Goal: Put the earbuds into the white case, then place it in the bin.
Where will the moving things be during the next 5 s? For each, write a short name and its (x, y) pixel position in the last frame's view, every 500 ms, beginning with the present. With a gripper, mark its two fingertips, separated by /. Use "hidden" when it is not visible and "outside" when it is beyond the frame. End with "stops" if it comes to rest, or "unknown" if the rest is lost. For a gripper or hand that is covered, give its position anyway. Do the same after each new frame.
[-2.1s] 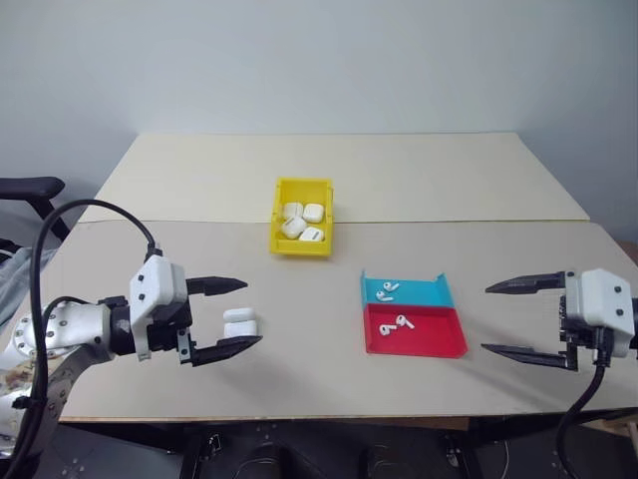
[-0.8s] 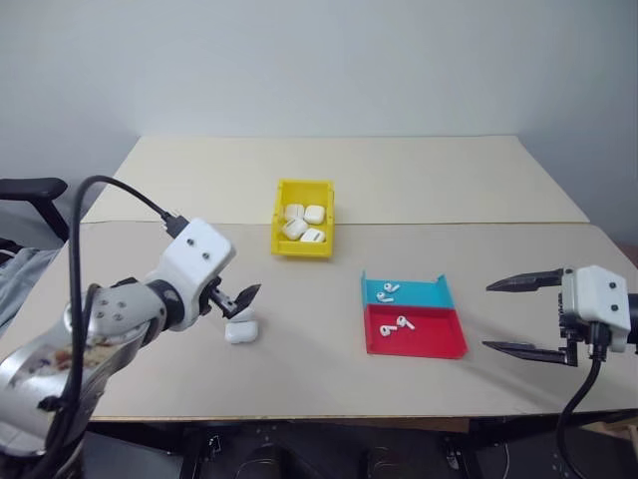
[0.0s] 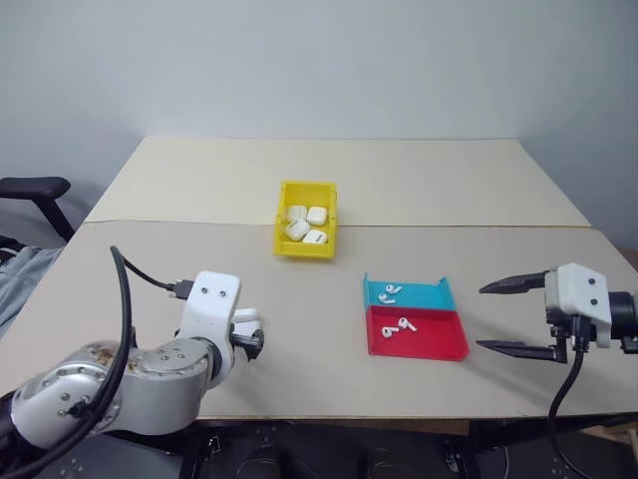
white earbud charging case: (241, 325) (241, 325) (241, 325) hidden hidden (254, 323) (227, 222) (328, 233) (305, 278) (303, 299) (300, 307)
left gripper: (207, 327)/(260, 332) (211, 328)/(262, 331) (221, 330)/(272, 334) (228, 328)/(278, 332) (231, 328)/(278, 332) (237, 326)/(275, 331) (208, 228)/(244, 233) (311, 222)/(347, 250) (290, 265)/(327, 301) (291, 282)/(323, 321) (289, 290)/(320, 329)
right gripper: (478, 291)/(476, 342) (480, 298)/(477, 349) (486, 303)/(481, 353) (486, 304)/(481, 354) (484, 305)/(479, 355) (484, 305)/(478, 355) (482, 290)/(475, 341) (451, 280)/(464, 334) (390, 294)/(409, 347) (385, 304)/(399, 345) (385, 314)/(396, 340)

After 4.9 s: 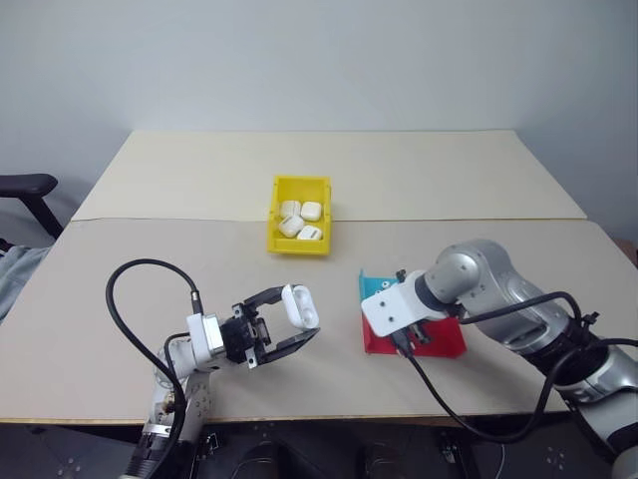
white earbud charging case: (300, 306) (301, 311) (303, 313) (316, 303) (333, 291) (350, 278) (351, 279) (348, 283) (346, 285) (344, 285) (305, 305)
white earbud: hidden hidden hidden hidden hidden (388, 237) (355, 255) (349, 265) (349, 270) (348, 269) (308, 292)
left gripper: (289, 289)/(320, 328) (290, 293)/(320, 332) (293, 295)/(321, 335) (305, 285)/(336, 328) (320, 272)/(354, 319) (335, 259)/(373, 310) (336, 260)/(374, 311) (334, 264)/(371, 315) (332, 266)/(367, 317) (331, 265)/(366, 316) (295, 286)/(323, 329)
right gripper: (386, 312)/(397, 340) (384, 318)/(392, 338) (383, 323)/(387, 334) (383, 295)/(385, 309) (382, 259)/(384, 277) (382, 223)/(382, 245) (351, 242)/(349, 264) (343, 244)/(342, 275) (347, 237)/(344, 282) (349, 237)/(346, 280) (400, 226)/(396, 257)

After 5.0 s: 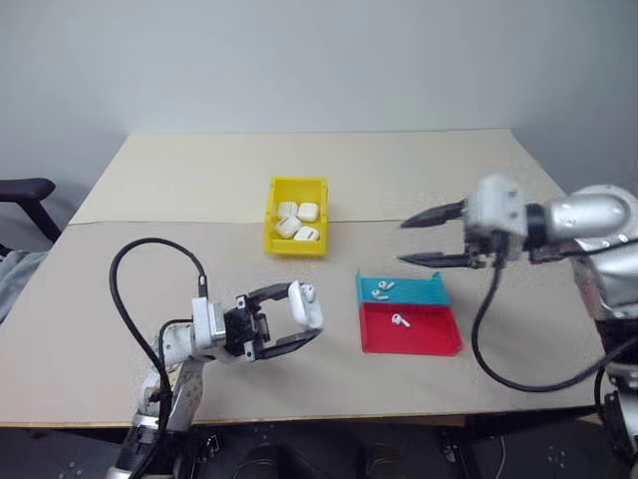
white earbud charging case: (305, 305) (298, 318) (299, 321) (299, 321) (299, 321) (299, 321) (299, 321) (307, 296) (341, 253) (353, 253) (352, 254)
white earbud: (308, 292) (300, 305) (300, 308) (300, 308) (300, 308) (300, 308) (300, 308) (308, 282) (344, 241) (358, 241) (356, 242)
white earbud: (386, 285) (386, 285) (386, 285) hidden hidden hidden hidden (377, 250) (438, 194) (388, 233) (368, 253)
left gripper: (295, 286)/(323, 329) (288, 300)/(316, 340) (288, 304)/(316, 343) (289, 304)/(317, 343) (289, 304)/(317, 343) (289, 304)/(317, 343) (289, 304)/(317, 343) (294, 279)/(326, 317) (326, 239)/(364, 282) (338, 239)/(376, 287) (336, 240)/(375, 288)
right gripper: (400, 226)/(396, 257) (384, 261)/(391, 284) (378, 275)/(385, 290) (378, 277)/(384, 290) (378, 277)/(384, 290) (379, 279)/(384, 289) (379, 280)/(383, 289) (377, 243)/(378, 256) (442, 184)/(430, 205) (392, 222)/(380, 242) (371, 240)/(362, 263)

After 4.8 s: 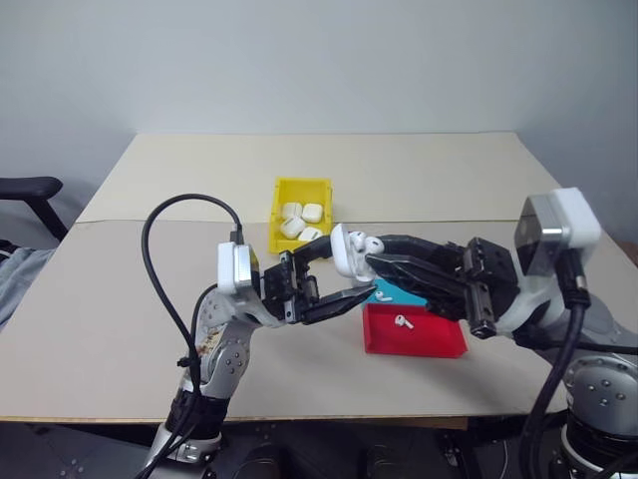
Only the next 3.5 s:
white earbud charging case: (353, 253) (351, 255) (357, 262) (366, 272) (376, 282) (353, 209) hidden hidden
left gripper: (337, 239)/(376, 287) (336, 241)/(373, 289) (340, 246)/(376, 293) (350, 253)/(383, 298) (359, 259)/(390, 303) (339, 196)/(369, 225) (299, 195)/(331, 205) (289, 197)/(336, 205)
right gripper: (375, 237)/(365, 257) (364, 243)/(358, 271) (355, 250)/(351, 275) (347, 257)/(345, 273) (339, 263)/(339, 270) (375, 223)/(375, 230) (382, 227)/(382, 232) (392, 247)/(391, 252)

